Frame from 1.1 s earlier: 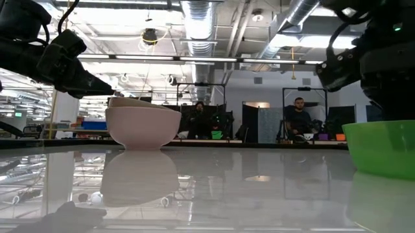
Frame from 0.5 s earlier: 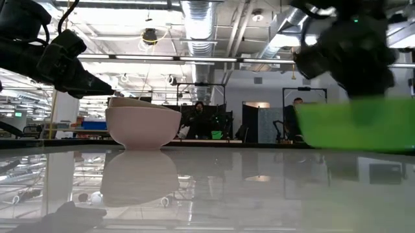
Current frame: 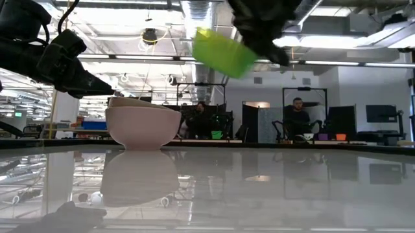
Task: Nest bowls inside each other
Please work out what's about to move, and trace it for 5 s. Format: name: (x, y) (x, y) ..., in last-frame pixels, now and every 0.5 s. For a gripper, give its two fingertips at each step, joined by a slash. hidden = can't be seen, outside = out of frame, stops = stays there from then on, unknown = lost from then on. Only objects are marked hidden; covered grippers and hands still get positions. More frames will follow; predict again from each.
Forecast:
green bowl: (224, 54) (181, 56) (160, 69) (153, 76) (151, 85) (150, 94) (148, 106) (146, 111) stops
robot's right gripper: (237, 73)/(237, 73) (194, 75)/(194, 75) (169, 80)/(169, 80) (170, 83)/(170, 83) (165, 101)/(165, 101) (164, 108)/(165, 108) (161, 109)/(164, 111) (160, 103)/(171, 110) (167, 76)/(176, 83) (206, 51)/(208, 58) outside/(258, 2)

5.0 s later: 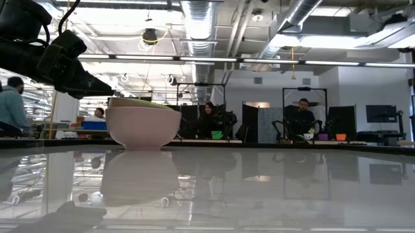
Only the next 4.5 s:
robot's right gripper: outside/(258, 2) (289, 48)/(288, 56) (310, 76)/(306, 84) (311, 98)/(309, 103) (316, 109)/(313, 114) stops

